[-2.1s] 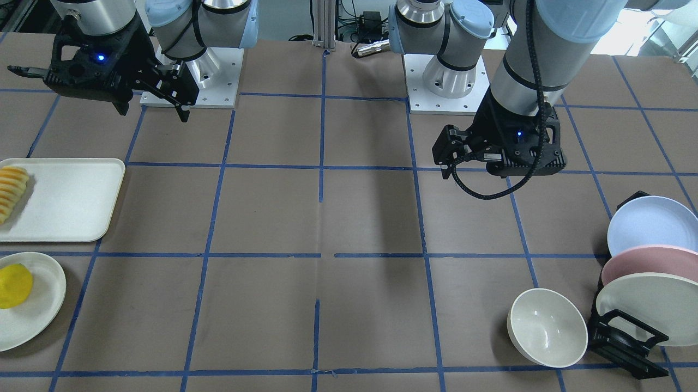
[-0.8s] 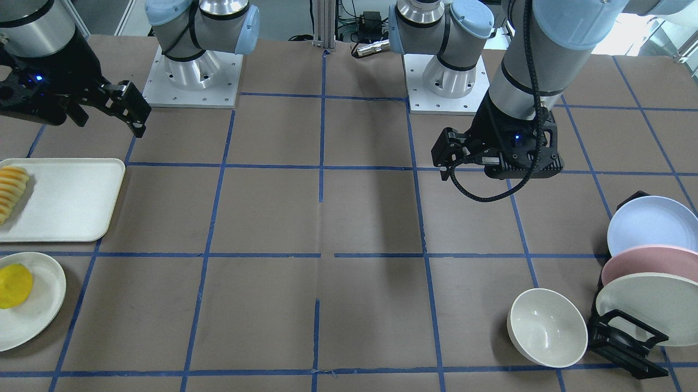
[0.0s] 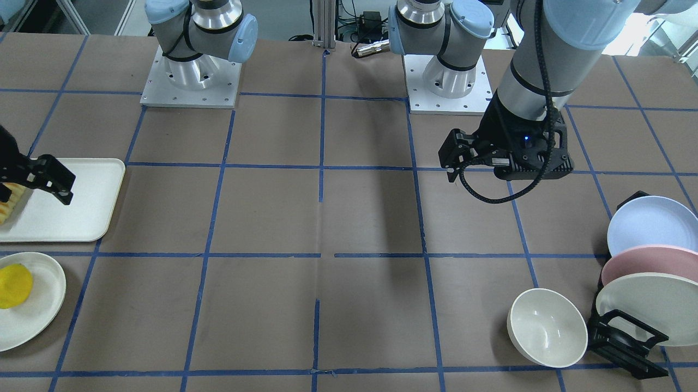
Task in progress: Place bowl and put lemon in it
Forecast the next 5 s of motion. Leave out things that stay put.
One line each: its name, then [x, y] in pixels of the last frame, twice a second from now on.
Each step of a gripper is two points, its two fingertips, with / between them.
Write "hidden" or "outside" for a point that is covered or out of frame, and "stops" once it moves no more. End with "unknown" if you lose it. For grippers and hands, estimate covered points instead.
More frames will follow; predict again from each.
white bowl: [548, 328] [548, 328] [548, 328] [548, 328] [546, 327] [545, 327] [543, 327] [531, 316] [517, 303] [448, 286] [377, 268]
yellow lemon: [12, 285] [12, 285] [12, 285] [12, 285] [13, 269] [15, 253] [16, 236] [27, 229] [39, 222] [72, 219] [106, 216]
robot's left gripper: [504, 178]/[452, 179] [542, 212]/[493, 214] [583, 265]/[537, 269] [603, 306]/[560, 307] [596, 317]/[556, 318] [583, 322]/[556, 323] [573, 326]/[562, 326] [566, 322]/[566, 322] [543, 306]/[543, 306] [457, 285]/[457, 285] [378, 273]/[378, 273]
robot's right gripper: [68, 202]/[11, 200] [7, 245]/outside [12, 266]/outside [32, 280]/outside [31, 284]/outside [15, 261]/outside [35, 233]/[0, 234] [64, 220]/[29, 219] [65, 219]/[30, 218] [73, 217]/[38, 216] [109, 212]/[75, 210]

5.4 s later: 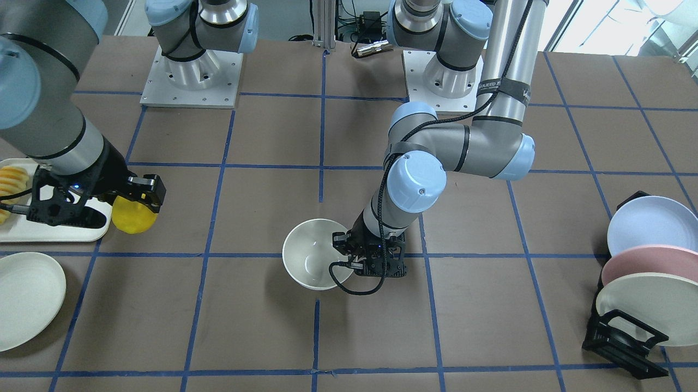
yellow lemon: [134, 213] [180, 211] [231, 217] [268, 228] [302, 241] [316, 248] [316, 251] stops
robot's left gripper: [353, 258]/[353, 258] [355, 255]/[347, 255] [406, 257]/[365, 256] [453, 230]/[407, 229] [477, 211]/[429, 211] [489, 189]/[438, 189] [489, 187]/[439, 187] [489, 185]/[438, 186] [497, 176]/[445, 177] stops
robot's right gripper: [156, 209]/[122, 206] [203, 207]/[171, 204] [249, 212]/[218, 210] [298, 226]/[269, 224] [324, 240]/[296, 237] [332, 247]/[305, 246] [332, 251]/[306, 250] [331, 251]/[305, 249] [333, 251]/[302, 249] [322, 249]/[279, 246] [264, 226]/[213, 223]

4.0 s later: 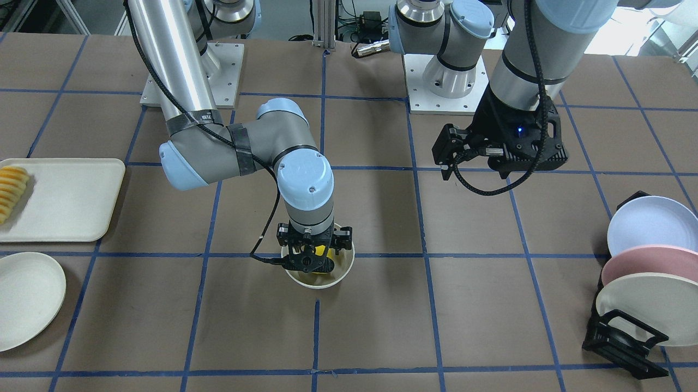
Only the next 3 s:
robot's right gripper: [333, 251]/[301, 249] [321, 249]/[278, 245] [260, 225]/[210, 221] [199, 179]/[145, 173] [202, 143]/[149, 139] [201, 143]/[148, 139] [194, 144]/[141, 139]

